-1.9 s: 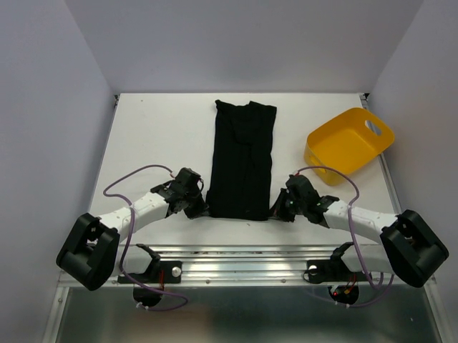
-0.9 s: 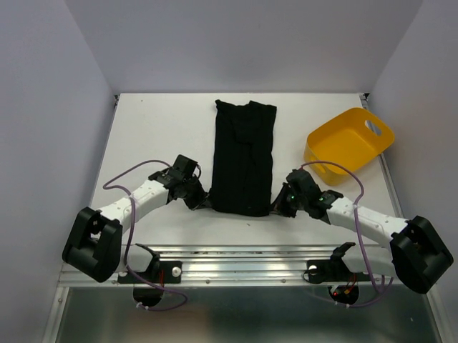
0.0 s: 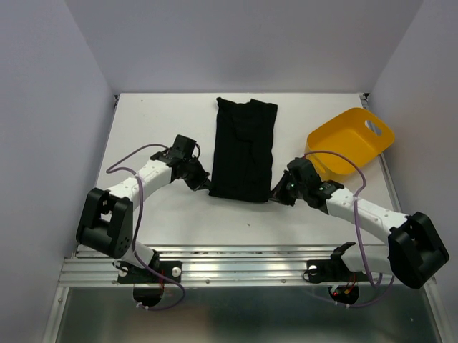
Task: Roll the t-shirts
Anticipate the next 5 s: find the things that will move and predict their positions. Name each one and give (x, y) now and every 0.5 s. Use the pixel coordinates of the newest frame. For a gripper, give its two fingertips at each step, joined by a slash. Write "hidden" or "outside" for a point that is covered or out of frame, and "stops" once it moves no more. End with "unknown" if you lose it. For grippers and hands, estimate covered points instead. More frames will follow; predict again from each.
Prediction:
black t-shirt: (244, 151) (245, 147) (245, 144) (245, 142) (245, 142) (244, 148) (243, 152) (243, 152) (243, 154) (243, 160) (243, 161)
robot's left gripper: (213, 186)/(213, 186) (215, 178)/(215, 178) (216, 174)/(216, 174) (214, 168)/(216, 167) (204, 157)/(217, 151) (213, 160)/(213, 160) (205, 175)/(206, 174) (210, 183)/(210, 183) (215, 190)/(215, 190) (209, 203)/(209, 203) (199, 205)/(214, 200)
robot's right gripper: (267, 196)/(267, 196) (267, 189)/(267, 189) (269, 185)/(269, 185) (268, 169)/(270, 171) (267, 163)/(277, 170) (251, 173)/(257, 174) (259, 190)/(262, 190) (260, 194)/(260, 194) (263, 195)/(263, 195) (270, 203)/(271, 204) (271, 206)/(281, 209)

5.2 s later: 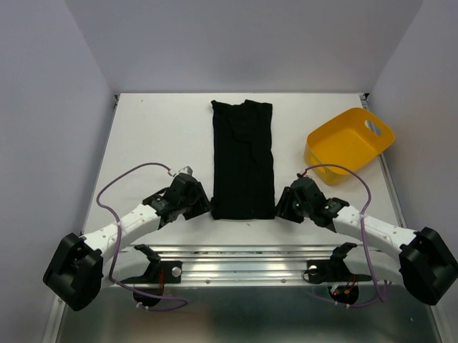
robot's left gripper: (202, 212)/(213, 207) (210, 214)/(216, 212) (214, 212)/(214, 212) (209, 213)/(221, 208) (207, 217)/(221, 210) (209, 219)/(222, 212) (213, 218)/(222, 213) (210, 225)/(218, 220) (214, 220)/(216, 219) (216, 214)/(216, 214) (215, 212)/(215, 212)
robot's right gripper: (272, 212)/(281, 215) (270, 214)/(275, 216) stops

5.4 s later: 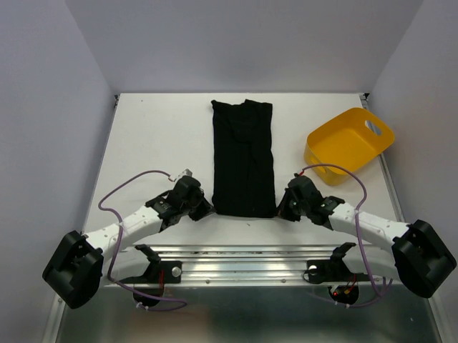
black t-shirt: (243, 160) (243, 161) (244, 161) (244, 161) (244, 161) (244, 161) (244, 160) (244, 159) (243, 152) (243, 150) (243, 148)
robot's left gripper: (215, 209)/(215, 209) (212, 214)/(219, 208) (215, 217)/(221, 213) (214, 219)/(222, 213) (216, 218)/(218, 216) (217, 217)/(217, 217) (220, 208)/(220, 208) (218, 206)/(218, 206) (216, 191)/(216, 191) (214, 181)/(214, 181) (216, 174)/(216, 174)
robot's right gripper: (273, 214)/(273, 214) (273, 214)/(273, 214) (273, 214)/(273, 214) (273, 214)/(273, 214) (273, 215)/(273, 215) (273, 214)/(273, 214) (274, 211)/(274, 211) (274, 205)/(274, 205) (272, 195)/(272, 195) (271, 186)/(271, 186) (271, 178)/(271, 178)

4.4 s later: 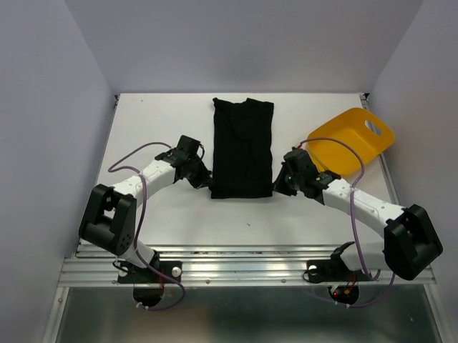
robot's left gripper: (214, 183)/(214, 183) (216, 175)/(216, 175) (215, 172)/(215, 172) (213, 171)/(213, 171) (213, 170)/(213, 170) (203, 167)/(215, 162) (216, 161)/(216, 161) (221, 178)/(221, 178) (221, 178)/(221, 178) (224, 172)/(224, 172) (234, 181)/(234, 181)
robot's right gripper: (272, 187)/(272, 187) (272, 180)/(272, 180) (270, 177)/(270, 177) (268, 164)/(275, 167) (252, 174)/(252, 174) (262, 178)/(262, 178) (262, 178)/(262, 178) (263, 177)/(263, 177) (242, 174)/(242, 174) (243, 181)/(243, 181) (248, 173)/(248, 173)

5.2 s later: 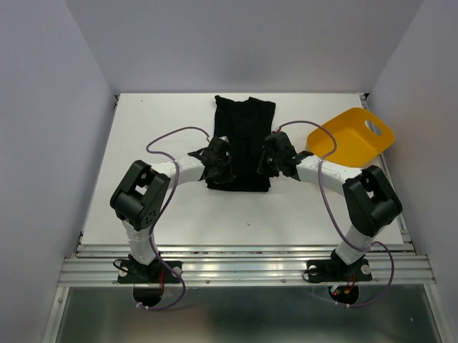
black t-shirt: (242, 146) (242, 146) (243, 146) (243, 146) (243, 146) (243, 146) (243, 146) (243, 145) (243, 149) (243, 159) (243, 158)
robot's left gripper: (234, 180)/(234, 180) (226, 169)/(226, 169) (217, 177)/(217, 177) (215, 175)/(215, 175) (196, 180)/(213, 174) (196, 188)/(210, 181) (207, 187)/(214, 184) (213, 185)/(213, 185) (212, 186)/(212, 186) (212, 198)/(212, 198) (212, 192)/(212, 192)
robot's right gripper: (255, 171)/(255, 171) (262, 178)/(262, 178) (264, 174)/(264, 174) (265, 180)/(265, 180) (267, 188)/(276, 191) (262, 190)/(271, 195) (264, 188)/(269, 192) (266, 186)/(267, 187) (268, 190)/(268, 190) (273, 198)/(273, 198) (274, 195)/(274, 195)

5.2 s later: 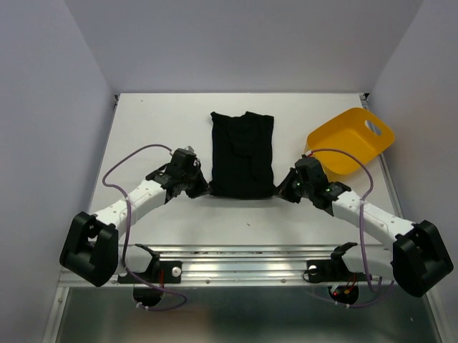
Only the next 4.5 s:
robot's left gripper: (211, 190)/(211, 190) (210, 180)/(210, 180) (212, 177)/(213, 177) (211, 166)/(217, 164) (212, 171)/(217, 169) (213, 171)/(218, 170) (206, 158)/(214, 155) (224, 167)/(225, 167) (225, 174)/(225, 174) (225, 174)/(225, 174)
robot's right gripper: (273, 192)/(273, 192) (269, 180)/(269, 180) (268, 180)/(271, 181) (262, 167)/(271, 171) (255, 179)/(256, 179) (247, 181)/(247, 181) (252, 176)/(252, 176) (251, 175)/(251, 175) (253, 169)/(253, 169) (249, 163)/(263, 160)

